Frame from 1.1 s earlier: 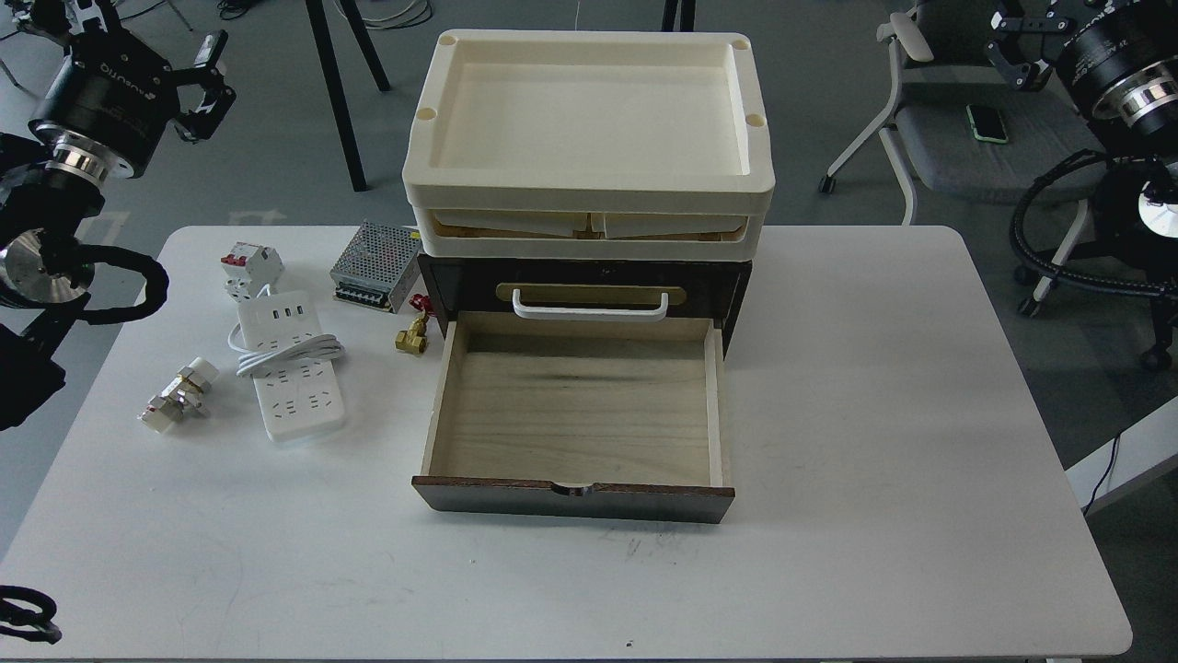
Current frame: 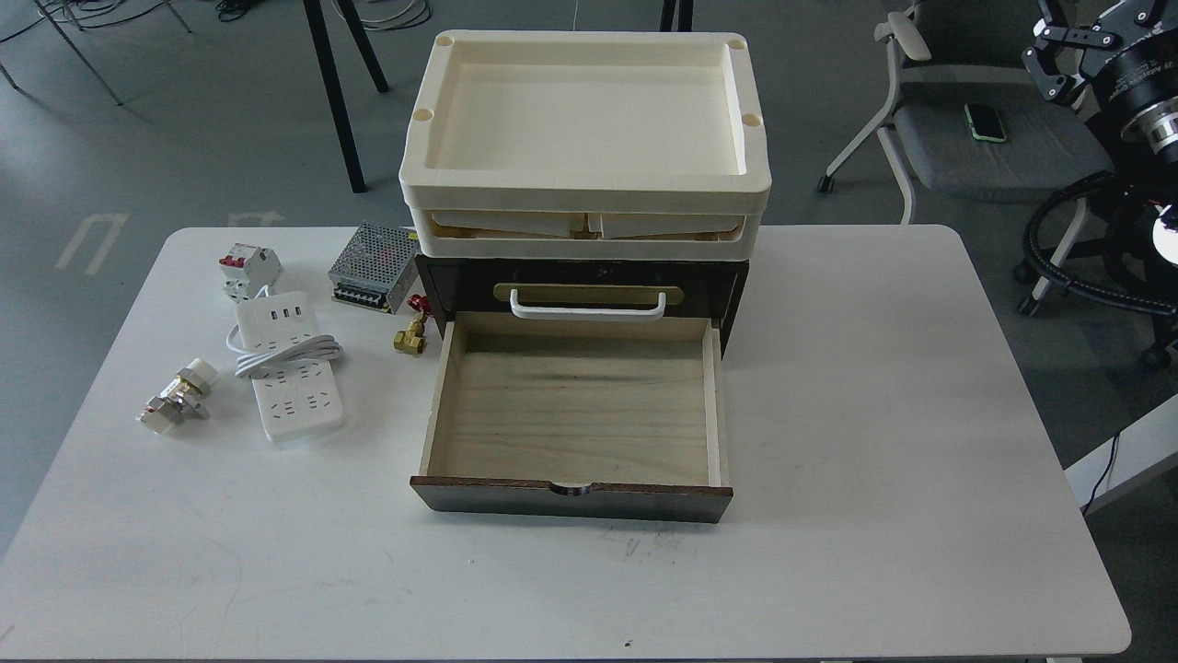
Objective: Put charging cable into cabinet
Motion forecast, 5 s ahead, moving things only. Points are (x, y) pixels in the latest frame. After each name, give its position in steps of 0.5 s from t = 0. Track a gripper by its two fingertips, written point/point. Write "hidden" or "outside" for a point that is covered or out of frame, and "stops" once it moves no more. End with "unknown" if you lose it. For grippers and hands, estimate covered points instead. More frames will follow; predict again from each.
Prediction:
white power strip with coiled cable: (289, 365) (289, 365) (289, 365) (289, 365) (289, 365) (289, 365) (289, 365) (288, 364) (286, 355) (264, 310) (144, 278)
robot's left gripper: outside outside (230, 346)/(169, 293) (311, 371)/(257, 335) (333, 372)/(283, 339) (322, 368)/(285, 343) (300, 384)/(264, 357) (301, 369)/(289, 359) (290, 358)/(290, 358) (266, 300)/(266, 300) (115, 259)/(115, 259)
robot's right gripper: outside outside outside/(1173, 1) outside/(1156, 25) outside/(1164, 39) outside/(1165, 41) outside/(1167, 45) outside/(1168, 50) outside/(1168, 53) outside/(1174, 51) outside

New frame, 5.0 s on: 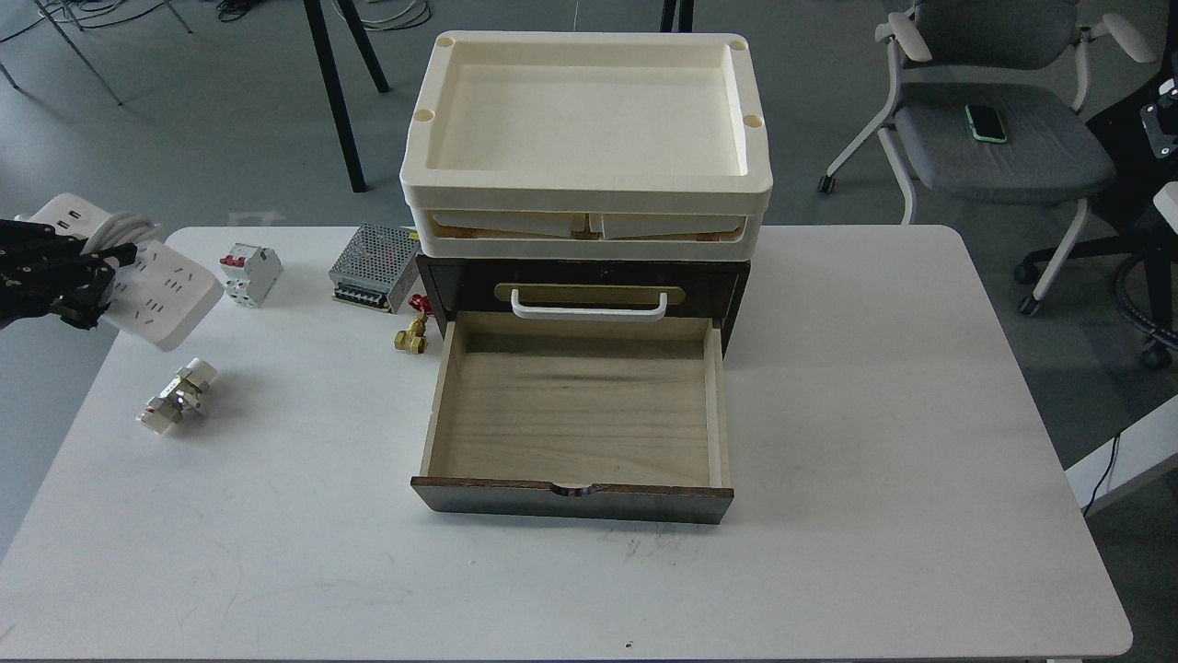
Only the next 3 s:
white power strip with coiled cable: (125, 269) (318, 361) (399, 375) (480, 389) (552, 396) (550, 387) (547, 377)
robot's left gripper: (124, 256)/(124, 256) (293, 330)/(293, 330) (496, 392)/(496, 392) (538, 390)/(538, 390) (543, 378)/(543, 378) (567, 414)/(542, 411) (562, 330)/(527, 346)

